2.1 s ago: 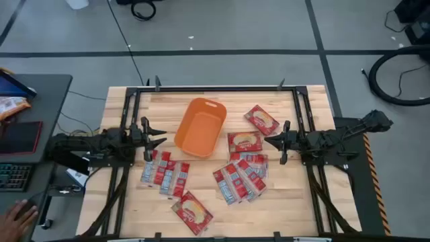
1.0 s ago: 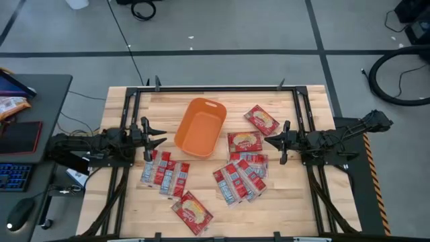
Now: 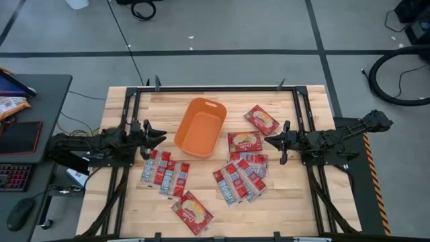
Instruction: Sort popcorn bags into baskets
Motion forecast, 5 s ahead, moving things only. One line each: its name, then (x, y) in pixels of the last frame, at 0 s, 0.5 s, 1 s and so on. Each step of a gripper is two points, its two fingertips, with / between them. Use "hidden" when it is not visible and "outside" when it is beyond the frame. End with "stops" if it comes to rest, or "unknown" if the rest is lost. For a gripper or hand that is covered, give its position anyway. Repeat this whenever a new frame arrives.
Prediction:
robot's left gripper: (167, 133)/(167, 137) (164, 141)/(161, 145) (170, 168)/(168, 171) (166, 186)/(167, 191) (156, 195)/(158, 201) (152, 193)/(154, 199) (160, 193)/(161, 199) (170, 194)/(172, 204) (169, 194)/(171, 199) (172, 194)/(172, 194) (174, 194)/(175, 199)

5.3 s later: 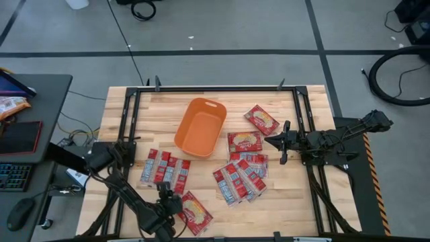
red popcorn bag: (175, 175) (175, 175) (176, 175) (177, 170) (176, 170) (179, 172) (187, 166) (191, 157) (195, 147) (199, 139) (199, 135)
robot's left gripper: (174, 193)/(175, 201) (171, 192)/(171, 198) (169, 190)/(170, 195) (169, 185)/(170, 188) (166, 183)/(166, 183) (175, 174)/(175, 174) (188, 164)/(188, 164) (200, 146)/(200, 146) (201, 124)/(201, 124) (192, 135)/(192, 135) (192, 126)/(192, 126)

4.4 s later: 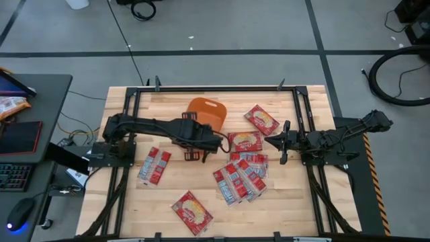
red popcorn bag: (154, 167) (154, 167) (154, 167) (154, 167) (154, 167) (154, 167) (154, 167) (152, 166) (146, 165) (156, 174) (190, 170)
robot's left gripper: (193, 135)/(193, 135) (191, 130)/(191, 130) (197, 117)/(197, 119) (218, 141)/(218, 148) (191, 175)/(192, 182) (157, 183)/(160, 188) (158, 172)/(161, 175) (160, 168)/(166, 173) (153, 170)/(155, 172) (159, 172)/(159, 172) (190, 172)/(190, 172)

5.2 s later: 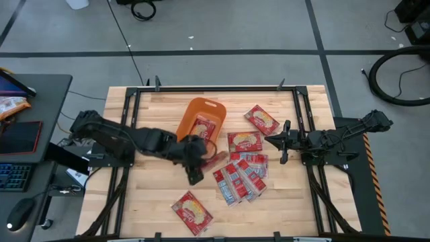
red popcorn bag: (210, 163) (206, 130) (203, 134) (203, 135) (204, 135) (204, 135) (204, 135) (204, 135) (204, 135) (204, 135) hidden
red popcorn bag: (192, 213) (192, 213) (192, 213) (192, 213) (192, 213) (192, 213) (192, 213) (192, 213) (191, 207) (196, 187) (213, 136)
robot's left gripper: (206, 163)/(206, 163) (210, 126)/(210, 126) (202, 127)/(202, 127) (205, 127)/(206, 132) (207, 181)/(206, 187) (195, 215)/(193, 221) (186, 218)/(184, 229) (185, 212)/(182, 219) (183, 210)/(182, 212) (187, 190)/(187, 190) (203, 142)/(204, 143)

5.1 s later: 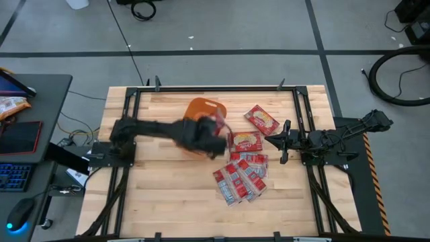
red popcorn bag: (217, 126) (208, 130) (205, 134) stops
robot's left gripper: (203, 136)/(203, 137) (201, 129)/(201, 129) (202, 127)/(205, 133) (186, 133)/(189, 137) (189, 136)/(190, 139) (179, 136)/(179, 138) (175, 126)/(176, 128) (174, 120)/(175, 121) (172, 112)/(173, 114) (173, 111)/(174, 112) (163, 109)/(164, 110)
robot's right gripper: (264, 138)/(264, 137) (264, 138)/(264, 137) (264, 137)/(264, 137) (264, 137)/(264, 137) (264, 137)/(265, 136) (264, 137)/(265, 136) (268, 132)/(268, 131) (264, 121)/(264, 120) (256, 128)/(259, 124) stops

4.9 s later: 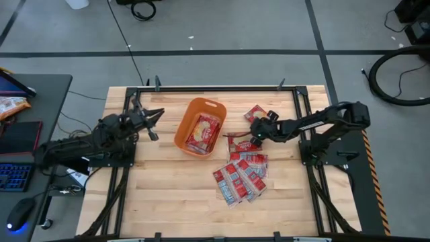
red popcorn bag: (262, 120) (259, 118) (236, 118) (213, 118) (199, 128) stops
robot's right gripper: (255, 128)/(258, 123) (257, 127)/(258, 126) (248, 115)/(248, 114) (216, 125)/(216, 123) (204, 135)/(202, 131) (216, 132)/(216, 126) (244, 150)/(244, 144) (247, 152)/(248, 143) (244, 153)/(245, 144) (245, 152)/(245, 143) (246, 148)/(246, 147)

